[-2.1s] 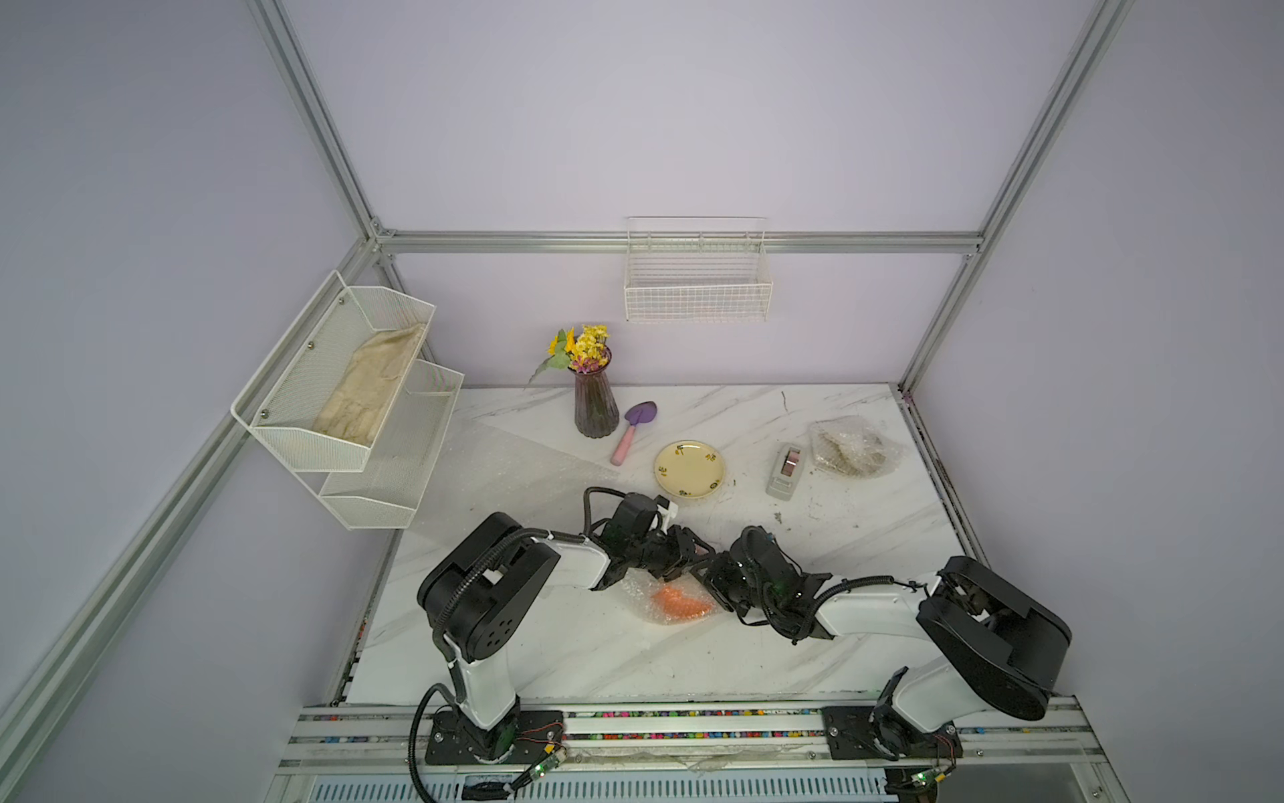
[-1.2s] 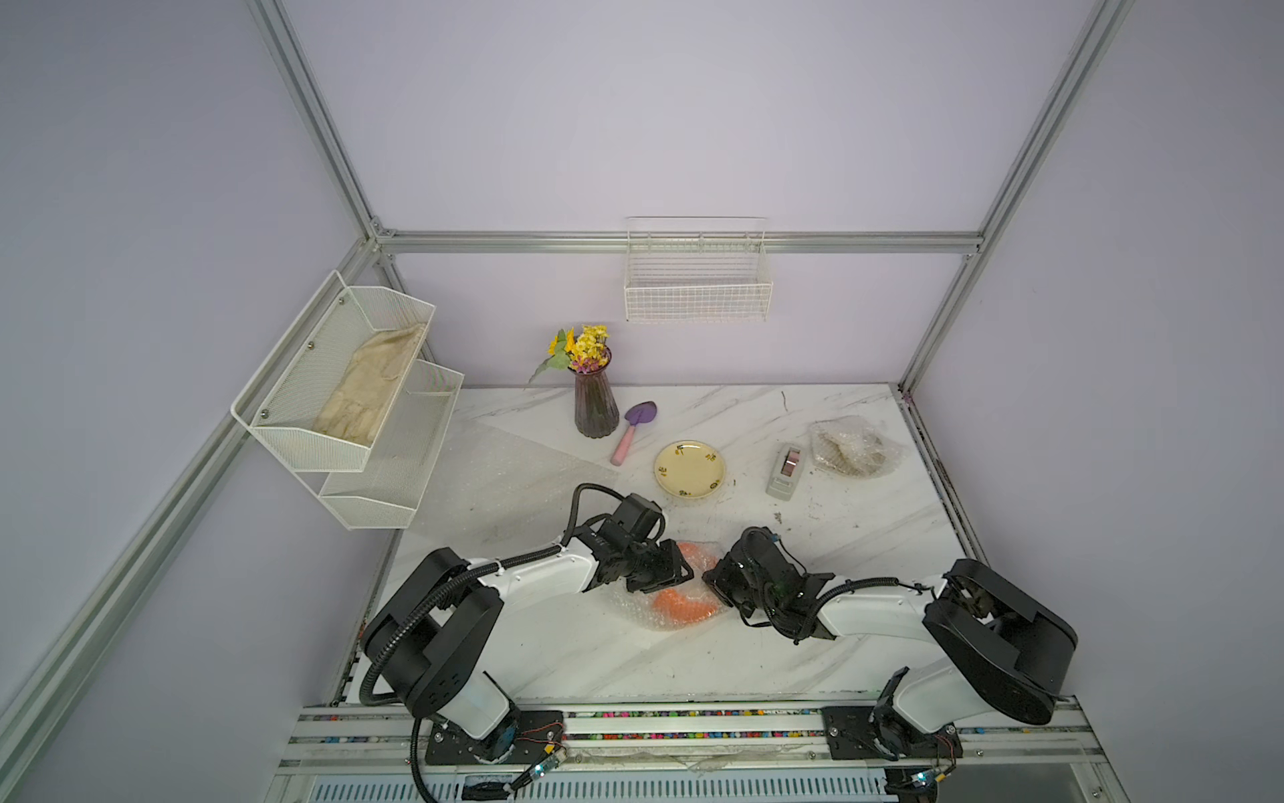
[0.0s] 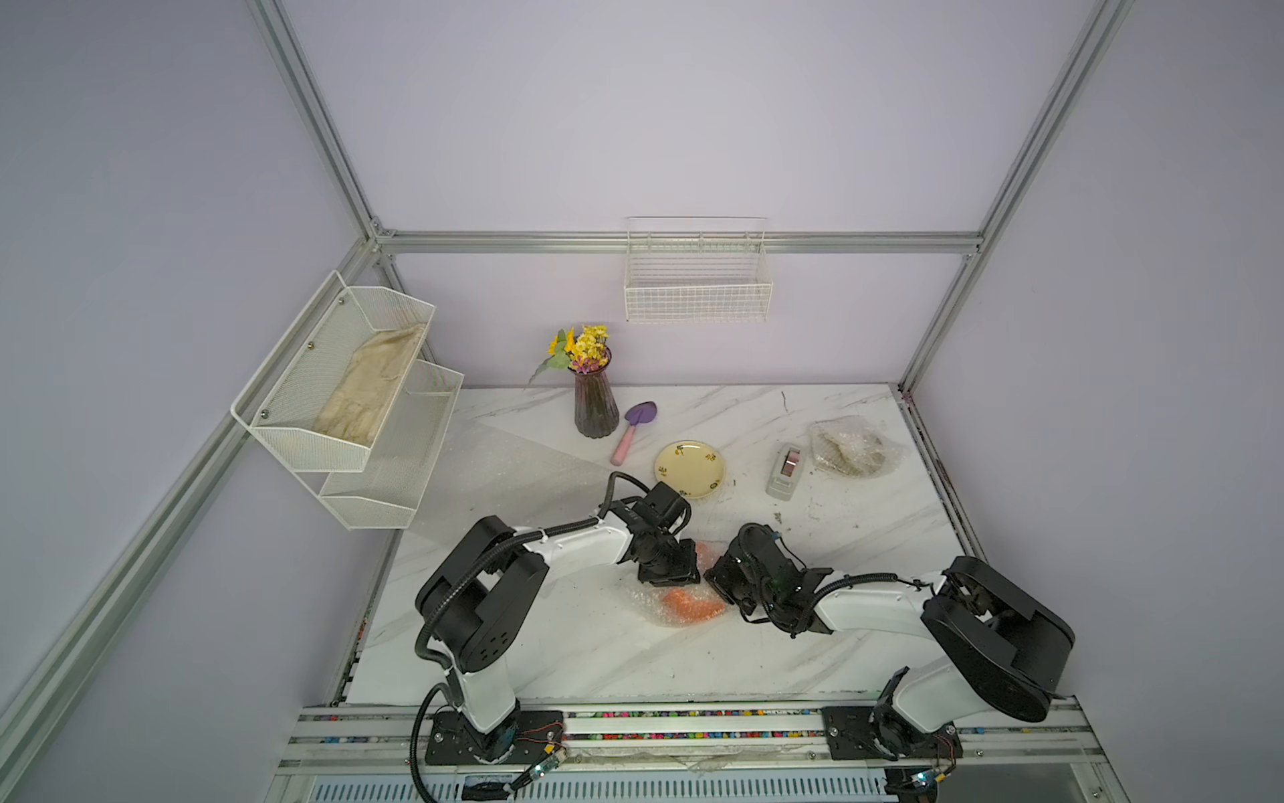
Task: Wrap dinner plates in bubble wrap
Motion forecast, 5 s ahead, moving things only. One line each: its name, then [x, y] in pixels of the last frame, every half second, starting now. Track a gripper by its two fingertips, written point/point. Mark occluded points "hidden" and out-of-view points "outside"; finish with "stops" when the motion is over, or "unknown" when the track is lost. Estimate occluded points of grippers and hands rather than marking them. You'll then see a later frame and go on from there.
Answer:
robot's left gripper: [686, 580]/[699, 578] [613, 568]/[643, 563] [661, 564]/[661, 564] [702, 569]/[702, 569] [714, 577]/[714, 577] [713, 574]/[713, 574] [706, 566]/[706, 566] [707, 591]/[707, 591] [713, 587]/[713, 587] [705, 608]/[705, 608] [710, 609]/[710, 609]
robot's right gripper: [707, 576]/[707, 576] [706, 576]/[707, 576] [705, 577]/[706, 577] [700, 577]/[700, 578] [714, 577]/[721, 583] [732, 590]/[733, 590] [692, 599]/[692, 599] [697, 604]/[697, 604] [728, 573]/[732, 578] [745, 541]/[748, 546] [690, 577]/[692, 580]

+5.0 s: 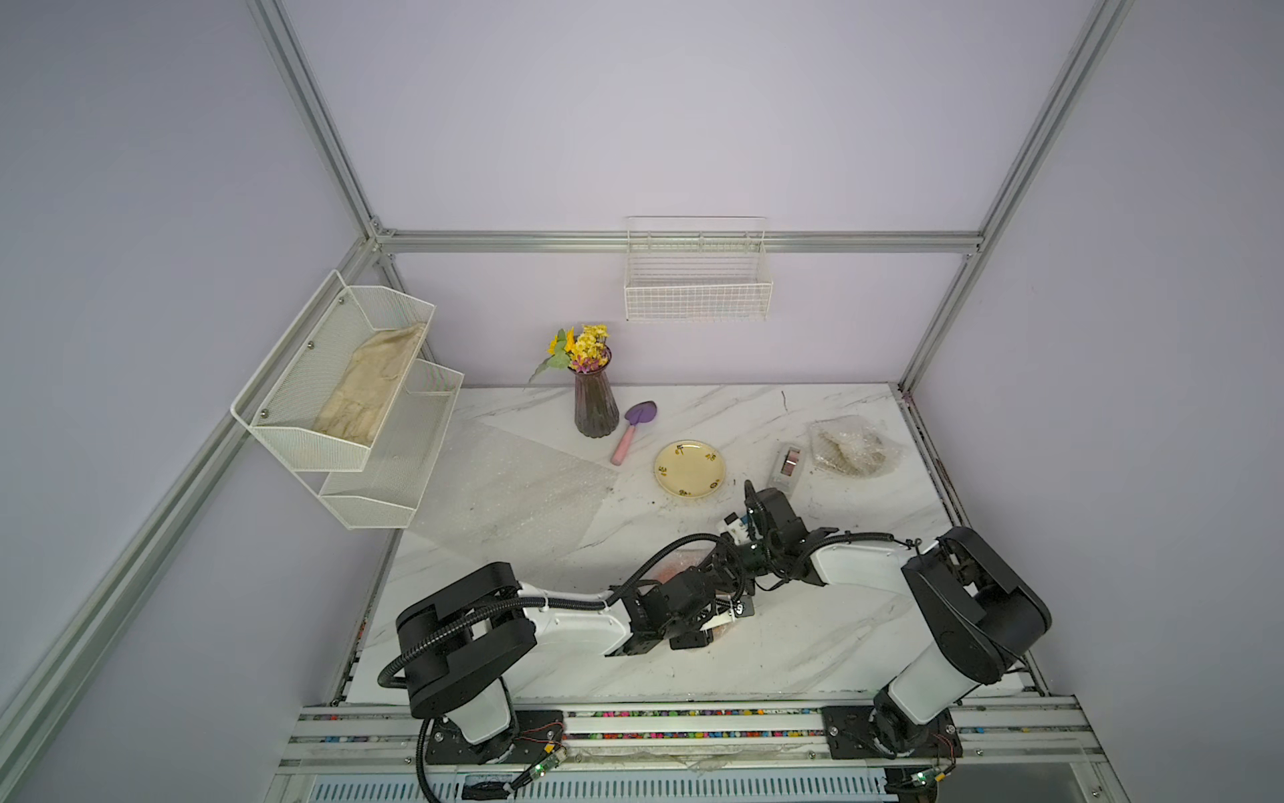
orange plate: [694, 596] [698, 598] [698, 600] [707, 602] [719, 604] [730, 606] [721, 600] [712, 594] [708, 592] stops
clear bubble wrap sheet: [694, 598] [698, 600] [698, 602] [709, 604] [719, 606] [730, 608] [722, 601] [714, 594] stops
robot's left gripper: [710, 609]/[710, 609] [702, 569]/[715, 607] [683, 565]/[695, 568] [701, 596]/[709, 598] [714, 603]/[721, 604] [710, 606]/[718, 607] [697, 604]/[704, 604] [709, 587]/[709, 587] stops
robot's right gripper: [690, 577]/[692, 580] [702, 596]/[702, 596] [705, 595]/[705, 595] [709, 594]/[709, 594] [714, 588]/[717, 590] [734, 615]/[734, 615] [717, 594]/[717, 594] [722, 589]/[723, 589] [726, 596]/[726, 596] [724, 585]/[729, 586] [789, 470]/[799, 483]

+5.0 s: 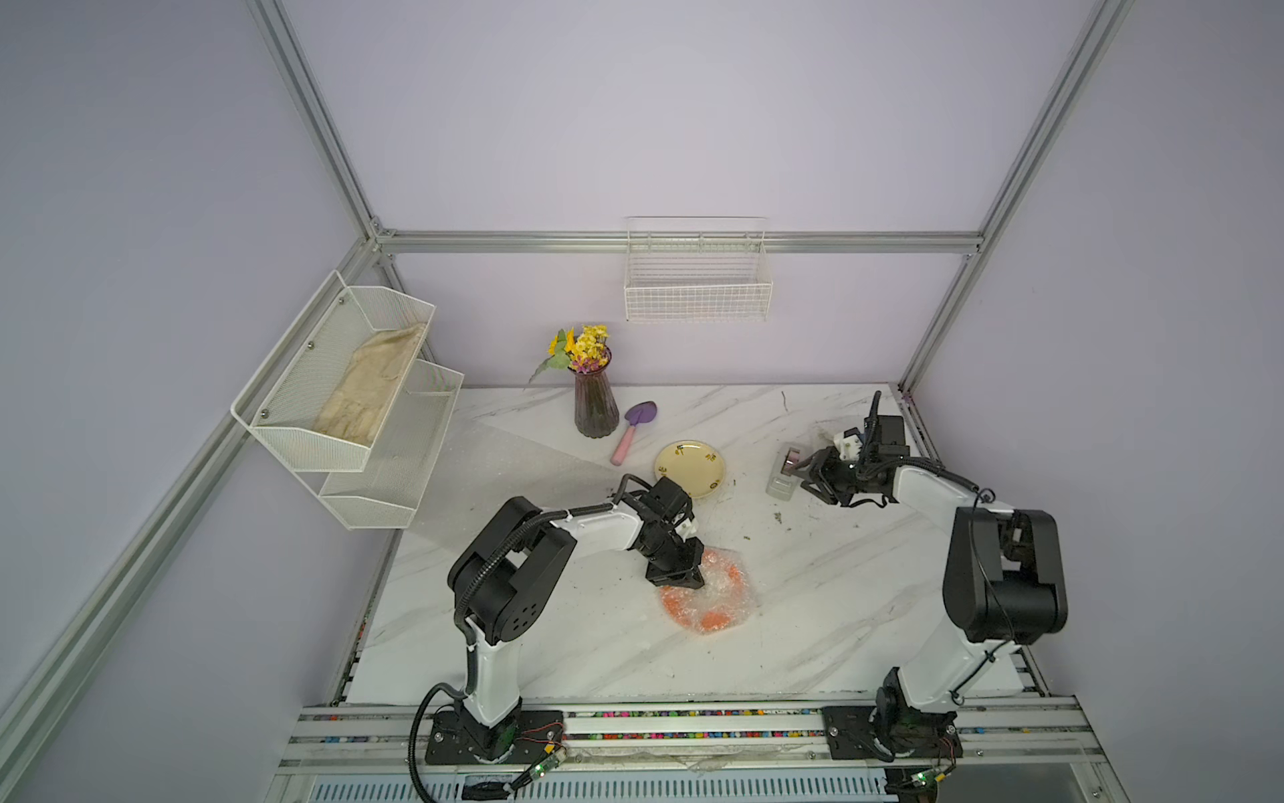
robot's right gripper: [789, 470]/[799, 483] [789, 474]/[794, 484] [793, 459]/[799, 471] [785, 469]/[788, 480] [783, 469]/[784, 476] [785, 471]/[785, 472] [775, 520]/[775, 521] [757, 559]/[757, 559] [756, 525]/[759, 540] [780, 504]/[787, 514] [775, 494]/[782, 502]

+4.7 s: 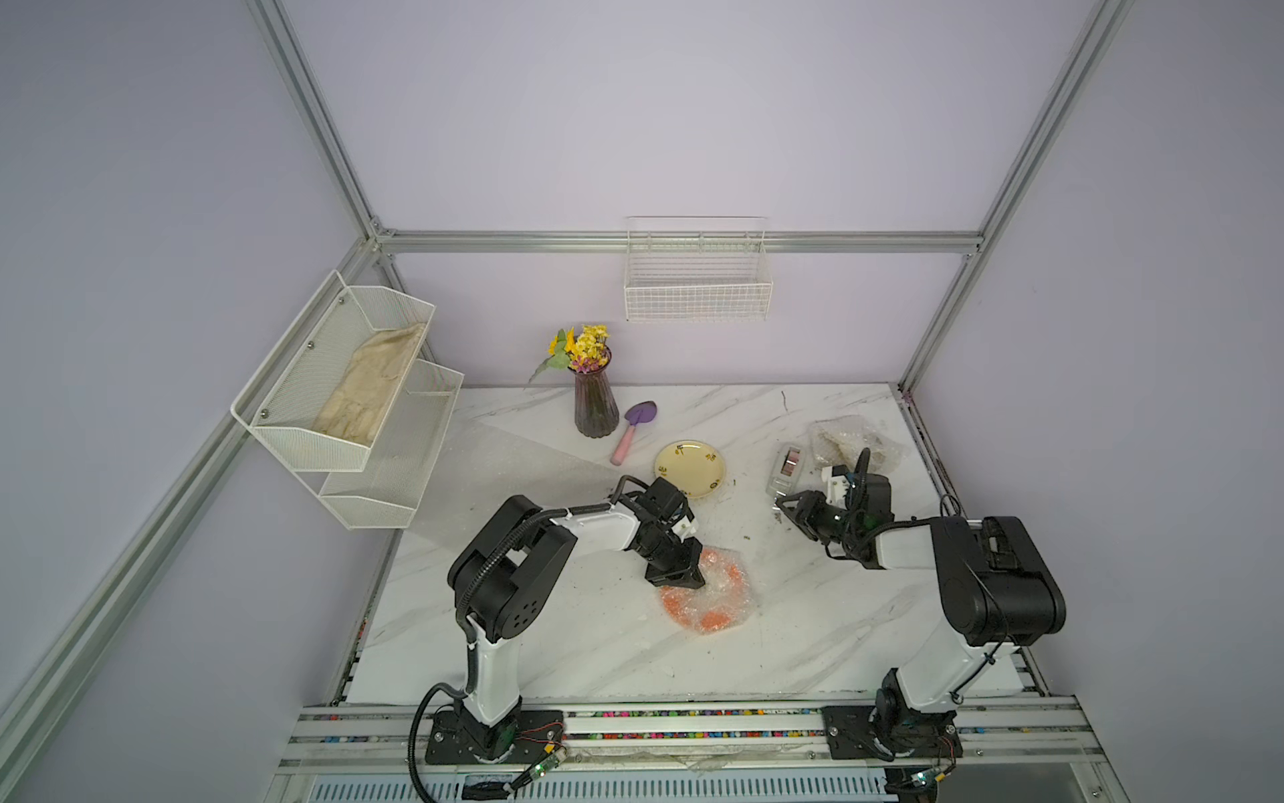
robot's right gripper: [777, 502]/[784, 510] [774, 493]/[781, 501] [774, 496]/[774, 496] [782, 504]/[783, 504] [793, 495]/[793, 495] [775, 554]/[775, 554] [725, 594]/[725, 594] [703, 570]/[704, 570] [711, 558]/[711, 558] [709, 551]/[719, 552] [745, 517]/[760, 519]

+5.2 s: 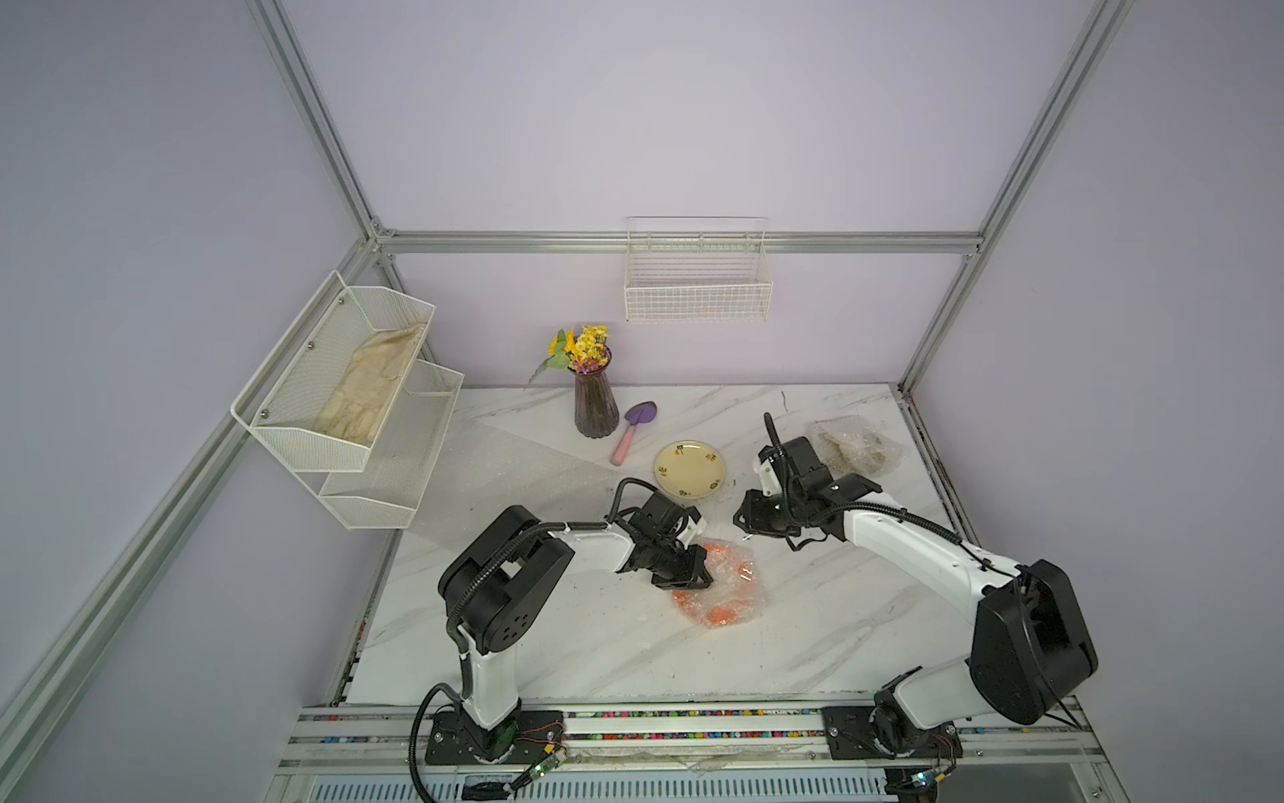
robot's left gripper: [710, 589]/[710, 589] [713, 590]/[713, 590] [713, 590]/[713, 590] [714, 591]/[714, 591] [716, 594]/[716, 594] [708, 595]/[708, 595] [699, 590]/[699, 590] [735, 581]/[735, 581] [724, 595]/[724, 595] stops
robot's right gripper: [733, 520]/[744, 522] [749, 548]/[754, 549] [761, 597]/[761, 597] [736, 581]/[737, 581] [719, 556]/[719, 556] [716, 558]/[716, 558] [714, 556]/[714, 556] [716, 553]/[716, 553] [721, 533]/[735, 536] [730, 512]/[732, 513] [738, 546]/[738, 546]

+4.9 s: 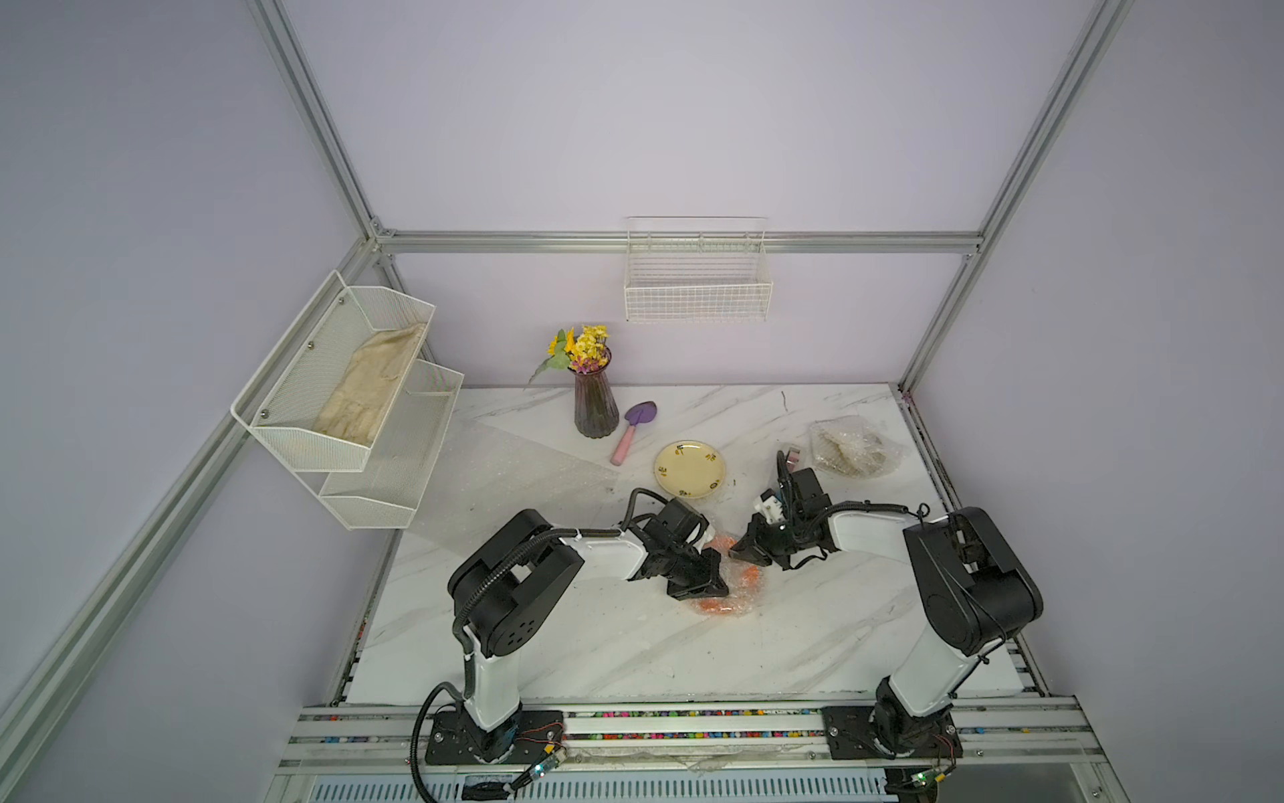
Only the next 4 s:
orange plate: [722, 576] [722, 574] [724, 574] [724, 574] [727, 571] [732, 570] [731, 569] [733, 554] [776, 472]
clear bubble wrap sheet: [724, 576] [724, 574] [726, 574] [726, 574] [729, 571] [734, 570] [733, 569] [733, 552] [776, 470]
robot's left gripper: [725, 595]/[725, 595] [726, 595]/[726, 595] [725, 596]/[725, 596] [725, 596]/[725, 596] [727, 590]/[727, 590] [735, 591]/[735, 591] [735, 591]/[735, 591] [708, 577]/[726, 575] [603, 503]/[635, 501]
robot's right gripper: [732, 553]/[732, 553] [737, 539]/[738, 539] [729, 571]/[729, 572] [733, 556]/[733, 556] [737, 554]/[737, 554] [754, 540]/[762, 545] [759, 574]/[769, 584] [762, 579]/[763, 580] [792, 478]/[793, 480]

